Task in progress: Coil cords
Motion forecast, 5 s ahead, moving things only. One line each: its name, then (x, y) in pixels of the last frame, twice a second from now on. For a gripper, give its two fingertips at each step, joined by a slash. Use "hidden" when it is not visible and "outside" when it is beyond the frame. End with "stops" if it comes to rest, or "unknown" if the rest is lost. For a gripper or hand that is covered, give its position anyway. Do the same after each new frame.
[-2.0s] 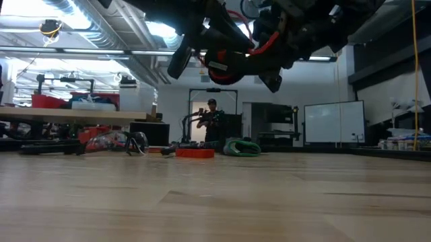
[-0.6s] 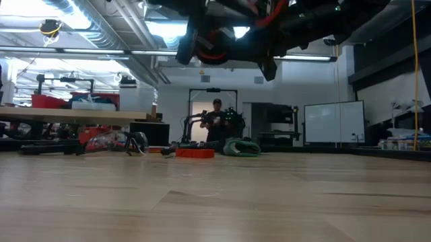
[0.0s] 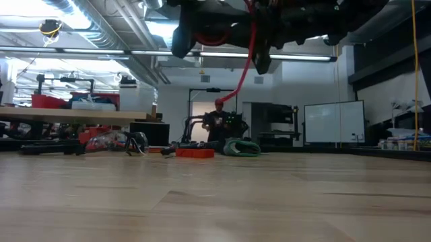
black spool: (213, 26) (222, 25) (234, 18) (236, 29) (231, 18) (227, 9) (221, 2) (216, 0) hidden hidden hidden
red cord: (234, 44) (230, 54) (184, 62) (250, 94) (256, 87) (237, 84) (226, 81) (226, 81) (225, 80) (216, 81) (214, 84)
robot's left gripper: (257, 16)/outside outside (196, 30)/(205, 10) (153, 24)/(162, 8) (179, 61)/(190, 49) (214, 59)/(223, 51) (222, 51)/(231, 42) (229, 50)/(240, 39) (231, 47)/(242, 37) (229, 53)/(230, 53) (211, 49)/(211, 48)
robot's right gripper: (222, 40)/(222, 41) (231, 39)/(231, 40) (241, 36)/(241, 37) (246, 47)/(246, 48) (237, 35)/(237, 36) (223, 18)/(223, 18) (220, 17)/(220, 17) (218, 6)/(218, 6) (218, 1)/(218, 1) outside (234, 20)/(233, 20)

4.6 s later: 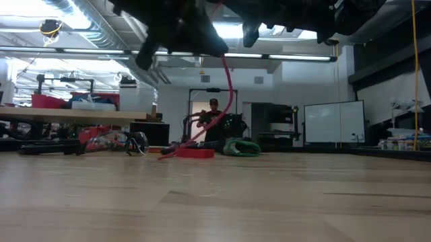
black spool: hidden hidden (244, 56) (242, 69) (236, 64) (230, 46) (223, 28) hidden hidden hidden hidden
red cord: (214, 81) (213, 85) (213, 89) (228, 92) (234, 88) (235, 79) (236, 71) (247, 54) (259, 34) (270, 20) (273, 24)
robot's left gripper: (226, 53)/(227, 52) (210, 50)/(210, 49) (208, 46)/(208, 46) (227, 42)/(227, 42) (245, 33)/(245, 32) (262, 17)/(262, 17) (255, 30)/(255, 30) (244, 37)/(244, 37) (238, 39)/(241, 37) (237, 42)/(245, 36) (237, 59)/(251, 49)
robot's right gripper: outside (236, 26)/(235, 26) (253, 68)/(253, 68) (254, 84)/(254, 84) (244, 74)/(244, 75) (235, 60)/(235, 60) (227, 41)/(227, 41) (227, 35)/(227, 36) (232, 19)/(232, 19) outside/(232, 0) outside

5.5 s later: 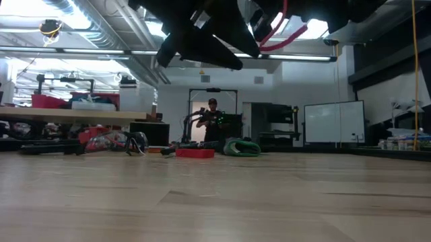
black spool: hidden hidden hidden hidden (246, 11) (250, 29) (256, 59) (254, 80) (245, 78) (223, 58) (220, 47)
red cord: (275, 29) (272, 33) (267, 37) (260, 38) (252, 38) (248, 49) (246, 68) (245, 73) (246, 65) (235, 54) (230, 51)
robot's left gripper: (242, 67)/(257, 57) (246, 61)/(261, 49) (251, 61)/(267, 49) (256, 57)/(258, 56) (229, 76)/(230, 76) (194, 76)/(194, 76) (201, 79)/(201, 79) (221, 62)/(221, 62) (244, 45)/(244, 45) (251, 46)/(251, 46) (242, 53)/(242, 53)
robot's right gripper: outside outside outside outside (250, 12)/(250, 12) (260, 50)/(260, 50) (267, 81)/(267, 81) (265, 90)/(265, 90) (259, 89)/(259, 89) (236, 69)/(236, 69) (231, 57)/(231, 57)

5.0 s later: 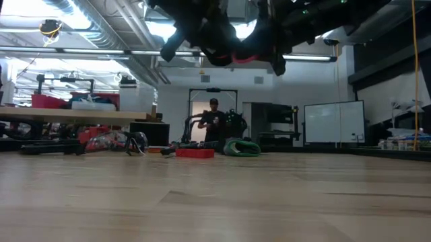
black spool: (220, 47) (224, 28) (224, 9) (225, 5) (227, 2) (228, 0) hidden hidden (241, 4) (260, 24) (278, 46)
red cord: (230, 51) (228, 40) (224, 31) (239, 20) (245, 15) (249, 12) (256, 7) (253, 6) (248, 11) (254, 29) (270, 49)
robot's left gripper: (242, 53)/(242, 53) (237, 54)/(237, 53) (237, 53)/(240, 50) (237, 51)/(239, 48) (235, 51)/(241, 46) (236, 46)/(245, 36) (248, 33)/(257, 22) (250, 44)/(256, 38) (239, 40)/(240, 39) (227, 47)/(227, 47) (228, 46)/(228, 46)
robot's right gripper: (231, 57)/(231, 57) (231, 46)/(231, 46) (231, 28)/(231, 28) (230, 24)/(230, 24) (232, 17)/(232, 18) (232, 8)/(232, 8) (231, 0)/(231, 0) outside (242, 7)/(242, 8) (271, 39)/(270, 40) (292, 66)/(292, 67)

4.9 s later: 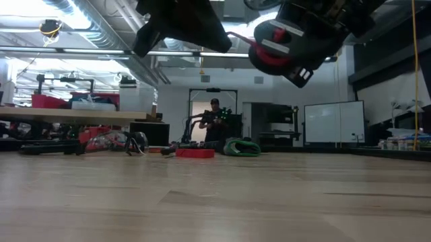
black spool: (276, 47) (286, 41) (286, 31) (281, 17) (280, 11) (275, 16) (239, 10) (202, 5) (169, 5) (141, 16) (112, 26)
red cord: (268, 50) (279, 45) (279, 33) (275, 21) (275, 15) (271, 22) (236, 14) (201, 6) (169, 6) (141, 17) (112, 28)
robot's left gripper: (228, 48)/(228, 48) (245, 30)/(245, 30) (257, 20)/(257, 20) (258, 20)/(258, 20) (258, 21)/(260, 19) (256, 27)/(257, 27) (237, 23)/(237, 23) (196, 11)/(196, 10) outside outside (109, 13)/(109, 13)
robot's right gripper: (289, 63)/(289, 63) (298, 64)/(297, 64) (291, 50)/(291, 50) (286, 38)/(286, 38) (281, 28)/(281, 28) (280, 31)/(277, 35) (273, 27)/(267, 35) outside outside outside outside

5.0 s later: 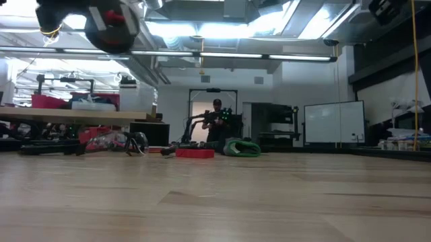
black spool: (112, 26) (165, 48) (197, 82) (194, 119) (191, 135) (203, 145) (211, 150) stops
red cord: (112, 28) (165, 50) (196, 86) (192, 123) (189, 136) (203, 145) (214, 150) stops
robot's left gripper: (109, 13)/(109, 13) (160, 23)/(160, 23) (193, 73)/(193, 73) (182, 122)/(182, 122) (172, 144)/(172, 143) (168, 150)/(173, 142) (146, 160)/(152, 152) (187, 26)/(187, 21) outside (127, 33)/(127, 32) (136, 60)/(136, 60)

